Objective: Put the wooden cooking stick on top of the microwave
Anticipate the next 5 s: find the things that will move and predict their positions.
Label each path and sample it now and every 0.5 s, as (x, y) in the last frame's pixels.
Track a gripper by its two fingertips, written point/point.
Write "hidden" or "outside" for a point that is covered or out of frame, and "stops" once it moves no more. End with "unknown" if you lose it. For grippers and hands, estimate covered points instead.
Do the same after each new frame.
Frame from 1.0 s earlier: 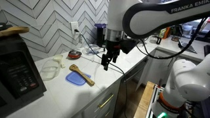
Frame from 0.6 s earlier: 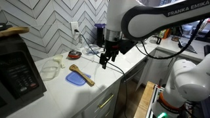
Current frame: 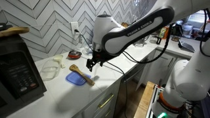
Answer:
wooden spatula: (81, 75) (81, 75) (81, 75) (81, 75) (80, 74) (78, 70) (65, 42) (44, 19) (35, 18) (5, 24) hidden
gripper: (101, 66)/(91, 71) (94, 67)/(83, 71) (89, 69)/(79, 72) (85, 73)/(78, 75) (82, 73)/(79, 75) (81, 70)/(78, 71) (69, 44)/(65, 44) (48, 21)/(43, 19) (38, 19)/(32, 16) (6, 27)/outside outside

